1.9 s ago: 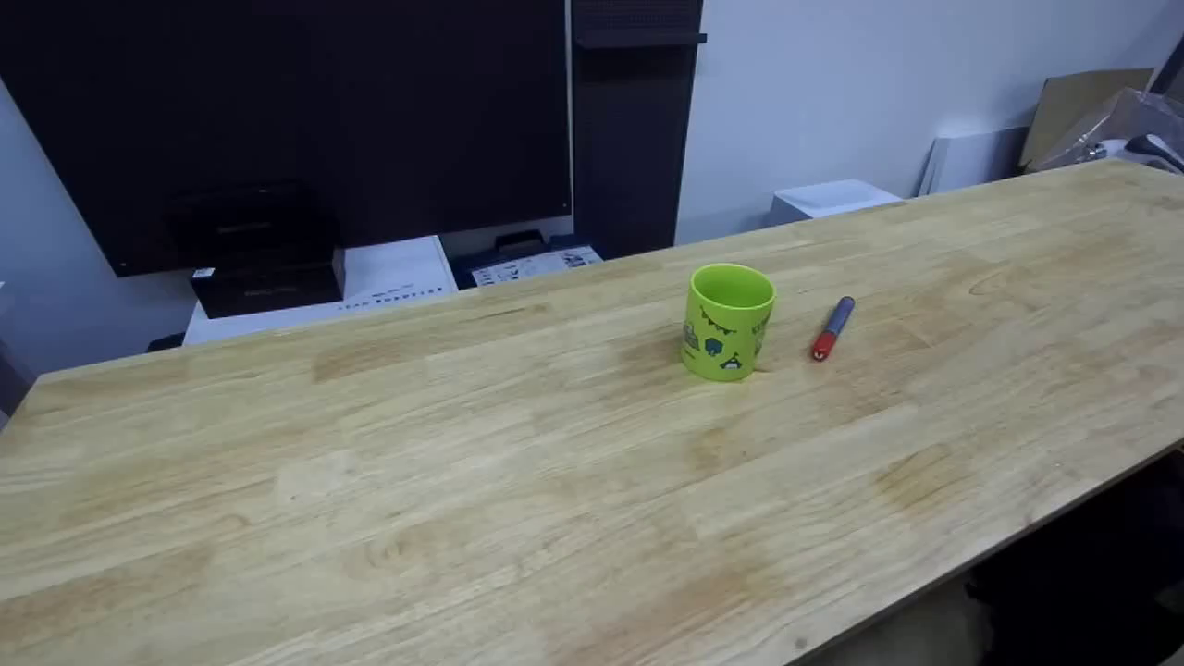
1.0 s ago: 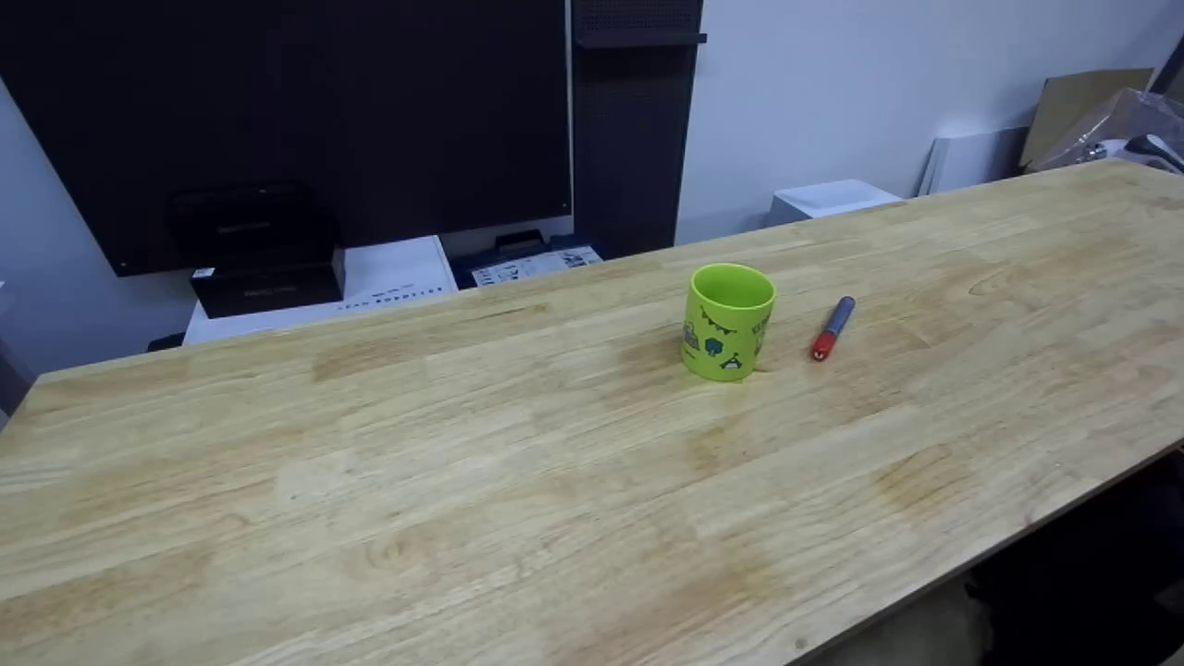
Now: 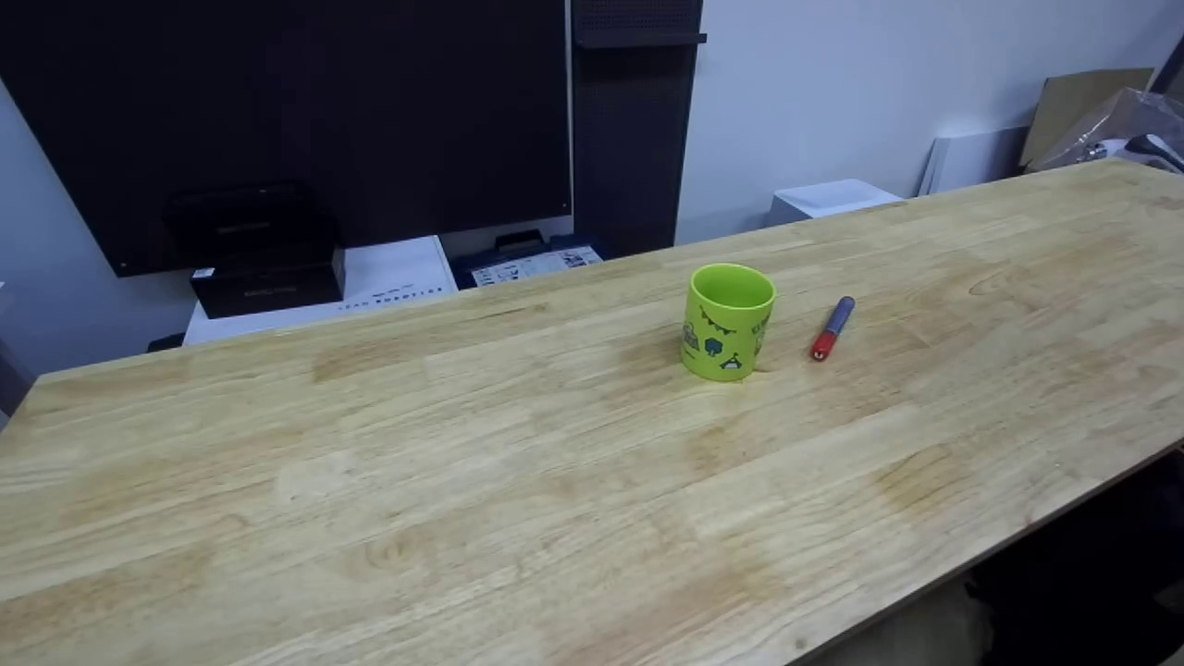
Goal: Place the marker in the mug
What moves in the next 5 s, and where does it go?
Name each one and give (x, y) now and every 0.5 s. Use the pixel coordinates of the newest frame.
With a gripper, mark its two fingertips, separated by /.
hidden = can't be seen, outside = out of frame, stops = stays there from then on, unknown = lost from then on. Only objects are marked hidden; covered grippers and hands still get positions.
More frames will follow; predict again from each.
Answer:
gripper: outside outside outside outside (1003, 80)/(912, 75) (861, 168)/(786, 152) (844, 192)/(771, 177) (834, 228)/(761, 214) (813, 282)/(743, 260) (817, 294)/(745, 271) (839, 306)/(766, 282)

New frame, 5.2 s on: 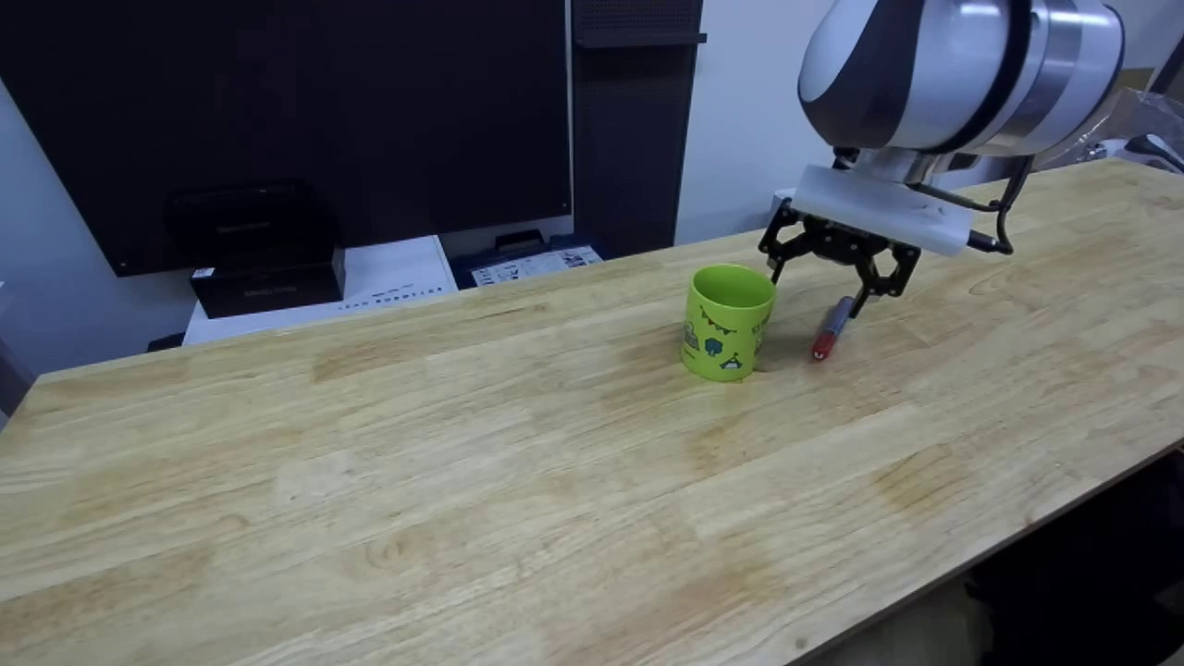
grey marker with red cap: (832, 327) (832, 327) (832, 327) (832, 327) (832, 327) (849, 333) (842, 331) (809, 279) (781, 205) (765, 181) (745, 202)
gripper: (850, 313)/(777, 287) (869, 340)/(794, 309) (888, 346)/(813, 310) (904, 341)/(831, 304) (882, 335)/(835, 311) (862, 335)/(846, 327) (854, 332)/(838, 324) (825, 282)/(808, 277) (788, 190)/(769, 186) (779, 166)/(760, 164) (751, 187)/(732, 187)

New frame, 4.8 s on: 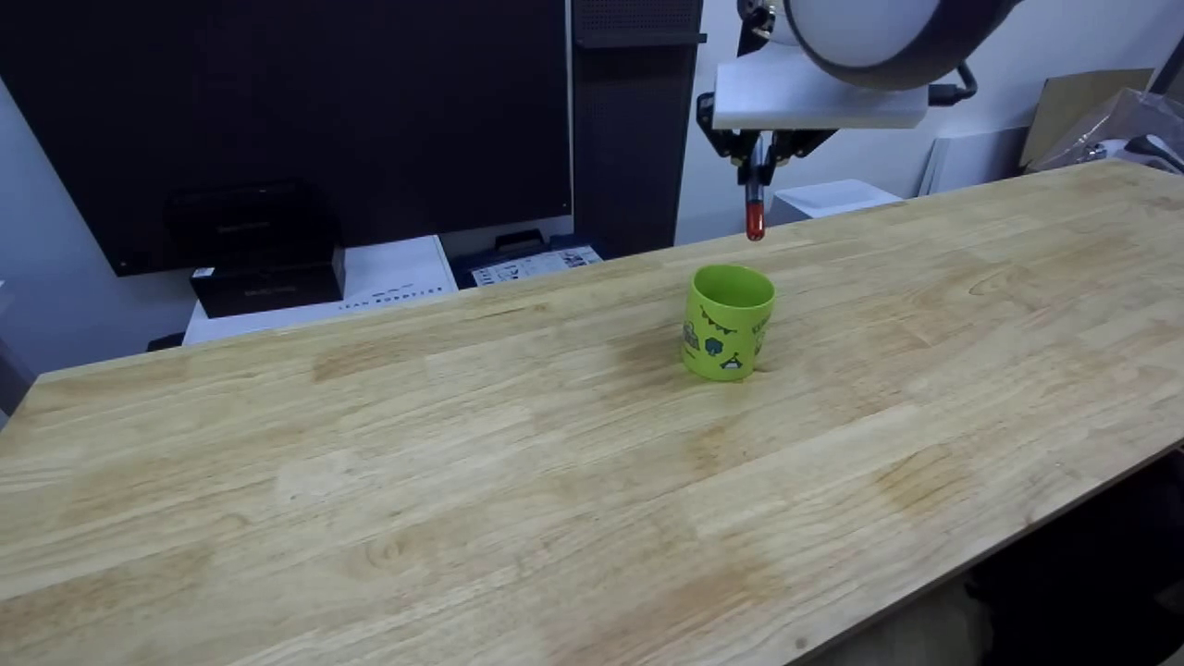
grey marker with red cap: (755, 191) (731, 220) (706, 250) (663, 291) (624, 295) (606, 287) stops
gripper: (761, 177)/(742, 177) (736, 208)/(718, 207) (709, 237)/(691, 236) (727, 239)/(679, 236) (743, 238)/(660, 233) (754, 219)/(669, 204) (784, 146)/(697, 113) (791, 153)/(705, 112) (810, 166)/(735, 138) (772, 203)/(708, 187) (743, 218)/(680, 204)

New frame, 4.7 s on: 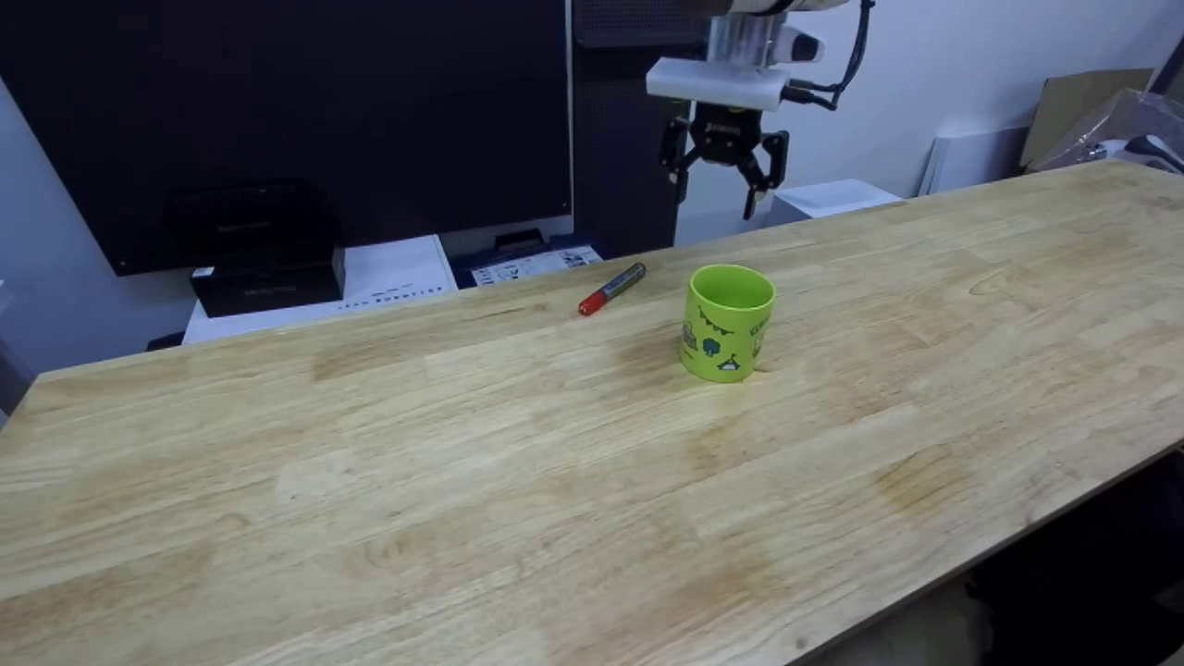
gripper: (747, 218)/(684, 204) (743, 223)/(680, 211) (715, 240)/(652, 238) (658, 250)/(596, 249) (643, 249)/(584, 243) (600, 264)/(545, 246) (588, 244)/(534, 220) (592, 229)/(537, 205) (593, 229)/(537, 206) (597, 238)/(542, 215) (636, 274)/(580, 257)

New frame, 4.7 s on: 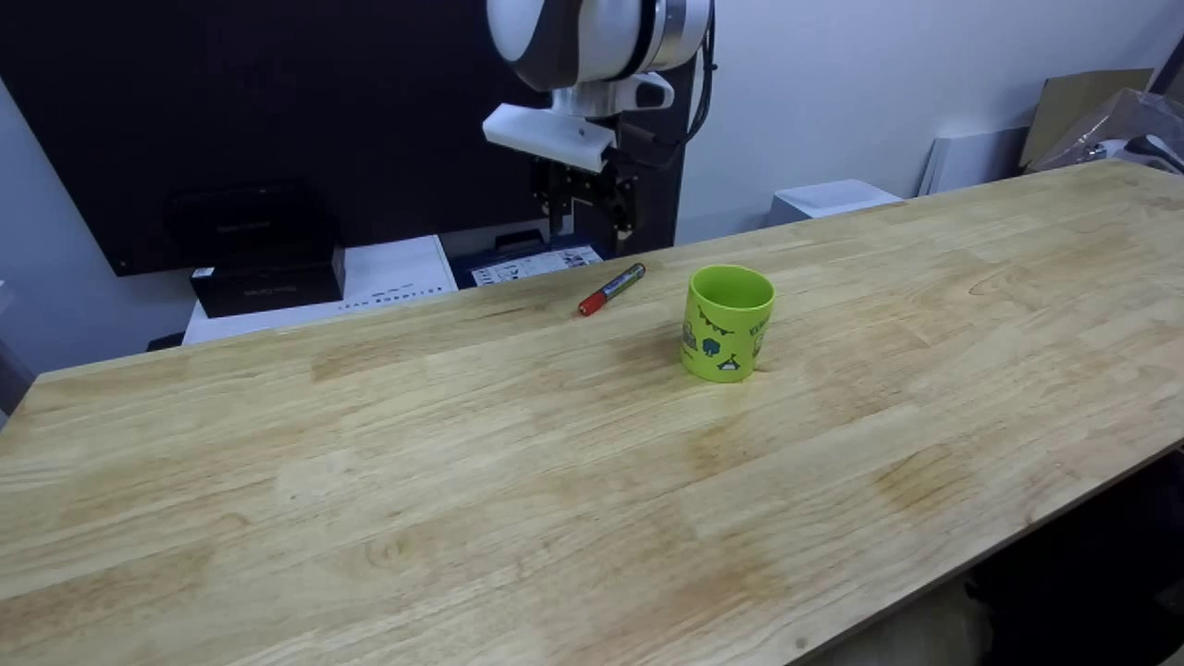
grey marker with red cap: (610, 289) (604, 287) (598, 285) (592, 281) (585, 256) (593, 216) (629, 167) (678, 185) (725, 227) (736, 236) (725, 226)
gripper: (614, 255)/(559, 235) (640, 285)/(586, 268) (616, 292)/(587, 282) (606, 286)/(594, 281) (597, 266)/(585, 261) (600, 224)/(588, 219) (645, 165)/(630, 162) (686, 172)/(668, 169) (743, 236)/(724, 230) (748, 242)/(729, 236) (726, 221)/(711, 213)

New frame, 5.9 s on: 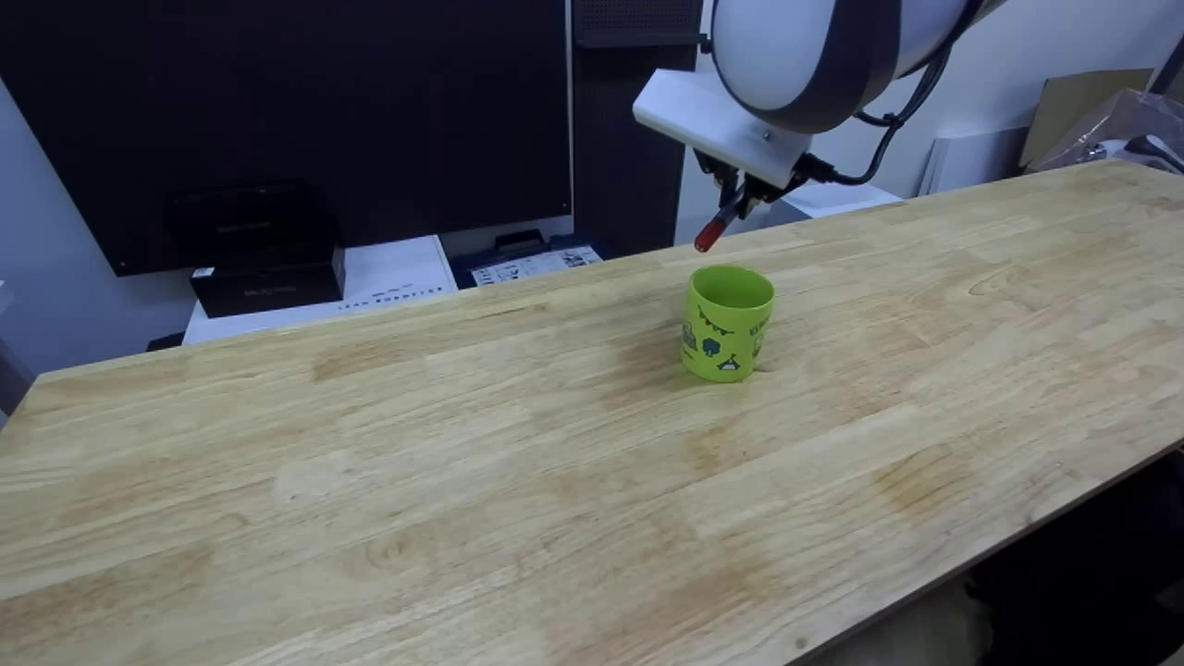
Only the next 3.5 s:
grey marker with red cap: (725, 215) (730, 220) (744, 213) (756, 225) (757, 239) (759, 247) (751, 267) (742, 287)
gripper: (742, 212)/(727, 204) (744, 217)/(728, 210) (757, 206)/(741, 198) (779, 222)/(762, 213) (768, 233)/(751, 224) (776, 240)/(758, 232) (765, 247)/(747, 240) (768, 246)/(711, 223)

